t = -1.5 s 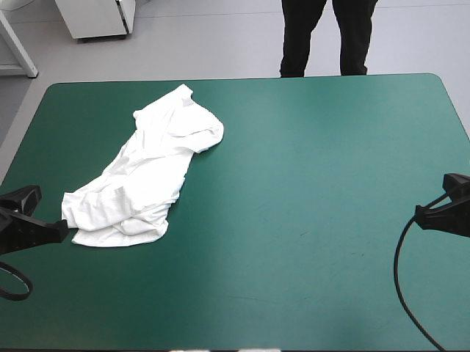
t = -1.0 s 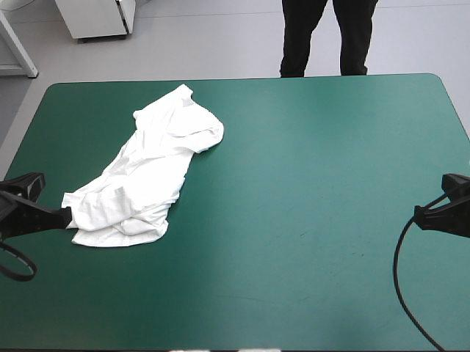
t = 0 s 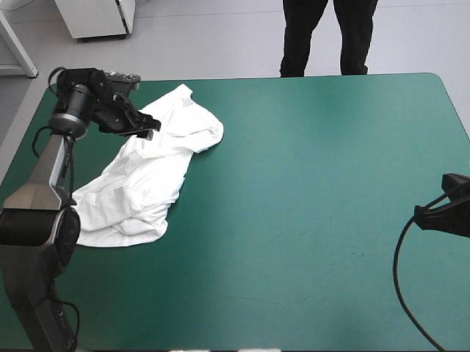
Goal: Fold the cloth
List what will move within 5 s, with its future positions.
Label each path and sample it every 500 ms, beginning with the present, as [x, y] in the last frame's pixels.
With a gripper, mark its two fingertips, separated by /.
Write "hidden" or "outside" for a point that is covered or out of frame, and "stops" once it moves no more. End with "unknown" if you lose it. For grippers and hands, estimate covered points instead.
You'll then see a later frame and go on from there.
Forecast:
white T-shirt: [147, 173] [158, 170] [168, 168] [223, 187] [295, 237] [299, 239] stops
left gripper: [132, 131]/[150, 139] [153, 144]/[164, 150] [174, 157]/[179, 160] [248, 191]/[251, 193] [313, 252]/[317, 254] [307, 252]/[313, 255] [257, 233]/[267, 239] [206, 215]/[222, 223] [182, 208]/[198, 216] [198, 218]/[210, 224] [203, 222]/[211, 226]
right gripper: [427, 214]/[446, 180] [426, 208]/[446, 177] [426, 203]/[446, 174] [426, 202]/[446, 174] [426, 202]/[446, 174] [426, 202]/[446, 174] [426, 202]/[446, 174] [426, 202]/[446, 174] [426, 201]/[446, 174] [425, 199]/[444, 173] [418, 191]/[437, 168]

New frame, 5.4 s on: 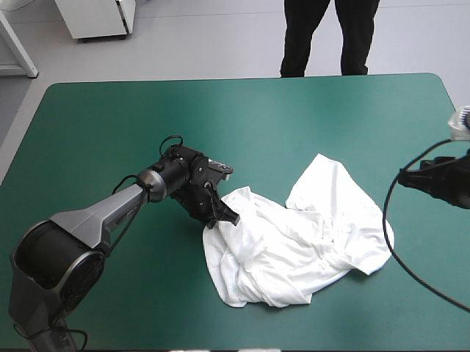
white T-shirt: [299, 239] [299, 239] [299, 239] [299, 238] [298, 237] [293, 201] [284, 143] [276, 158] [260, 182] [257, 199] [269, 208]
left gripper: [208, 226]/[211, 228] [208, 226]/[211, 228] [208, 226]/[211, 228] [208, 220]/[211, 222] [208, 215]/[211, 217] [189, 161]/[193, 163] [157, 74]/[161, 77] [59, 21]/[64, 22] [44, 3]/[49, 5] [96, 31]/[101, 35] [146, 89]/[150, 92]
right gripper: [413, 183]/[431, 164] [388, 174]/[412, 169] [369, 200]/[395, 200] [369, 207]/[386, 207] [369, 214]/[377, 214] [378, 173]/[383, 172] [393, 100]/[398, 98] outside outside [408, 39]/[412, 38] [354, 105]/[358, 104]

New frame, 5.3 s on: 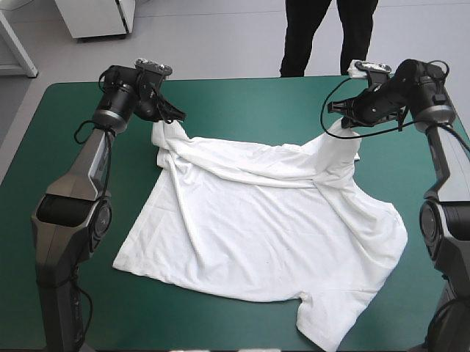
white T-shirt: [270, 219] [270, 219] [270, 219] [270, 219] [270, 219] [270, 219] [270, 219] [279, 220] [293, 221] [325, 214] [337, 203]
left gripper: [164, 121]/[168, 123] [150, 113]/[167, 117] [124, 105]/[142, 110] [104, 125]/[116, 141] [101, 176]/[111, 194] [103, 190]/[113, 208] [104, 190]/[114, 208] [106, 190]/[116, 208] [107, 189]/[118, 207] [107, 188]/[119, 205] [107, 185]/[119, 202]
right gripper: [342, 126]/[347, 126] [340, 131]/[359, 133] [349, 128]/[376, 130] [371, 161]/[395, 162] [390, 220]/[413, 219] [391, 242]/[413, 243] [386, 253]/[408, 256] [408, 251]/[421, 253] [433, 243]/[438, 244] [461, 186]/[465, 186] [465, 137]/[469, 138]

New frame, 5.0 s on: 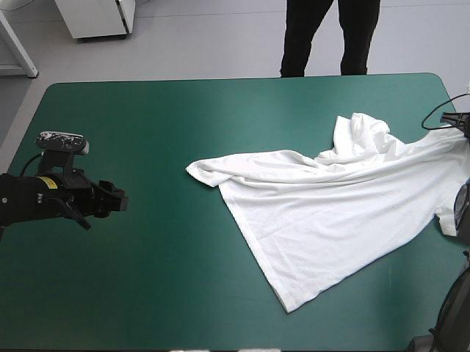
left gripper: [107, 185]/[119, 202] [105, 186]/[117, 203] [103, 188]/[114, 206] [116, 182]/[125, 200] [142, 174]/[154, 188] [167, 166]/[183, 175] [185, 170]/[200, 177] [192, 172]/[199, 176] [195, 173]/[198, 175] stops
right gripper: [467, 136]/[469, 137] [448, 140]/[469, 145] [430, 157]/[454, 165] [386, 202]/[412, 203] [382, 206]/[407, 204] [378, 210]/[402, 206] [376, 212]/[401, 207] [367, 223]/[390, 217] [339, 252]/[363, 244] [305, 289]/[327, 278] [297, 296]/[312, 288]

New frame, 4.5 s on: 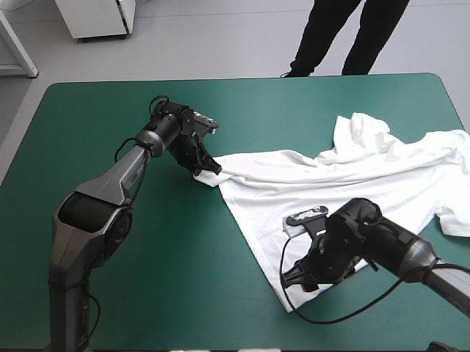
white T-shirt: [337, 203] [337, 203] [337, 203] [335, 182] [332, 156] [286, 119] [225, 133] [224, 137] [250, 157] [257, 179] [256, 186]
left gripper: [195, 173]/[198, 175] [195, 173]/[198, 175] [195, 173]/[198, 175] [189, 127]/[192, 130] [181, 70]/[185, 74] [117, 1]/[121, 5] outside outside [145, 0]/[149, 4] [159, 47]/[163, 50] [172, 85]/[175, 88]
right gripper: [304, 290]/[327, 279] [297, 296]/[312, 288] [289, 302]/[297, 298] [299, 238]/[303, 235] [308, 158]/[313, 155] [389, 34]/[395, 32] outside outside [363, 4]/[368, 2] [351, 52]/[356, 51] [335, 96]/[341, 96]

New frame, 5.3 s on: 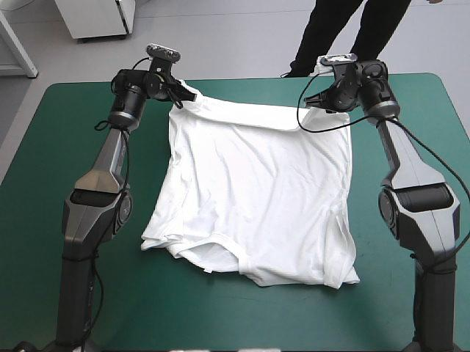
left gripper: [176, 95]/[180, 98] [161, 106]/[177, 110] [140, 94]/[155, 99] [140, 142]/[155, 147] [141, 189]/[154, 195] [141, 236]/[154, 242] [152, 239]/[158, 244] stops
right gripper: [327, 111]/[333, 111] [337, 115]/[359, 116] [347, 118]/[370, 120] [352, 129]/[376, 130] [357, 139]/[382, 140] [363, 150]/[388, 150] [364, 162]/[389, 163] [357, 206]/[382, 206] [338, 259]/[363, 258] [340, 277]/[361, 278] [337, 276]/[351, 276]

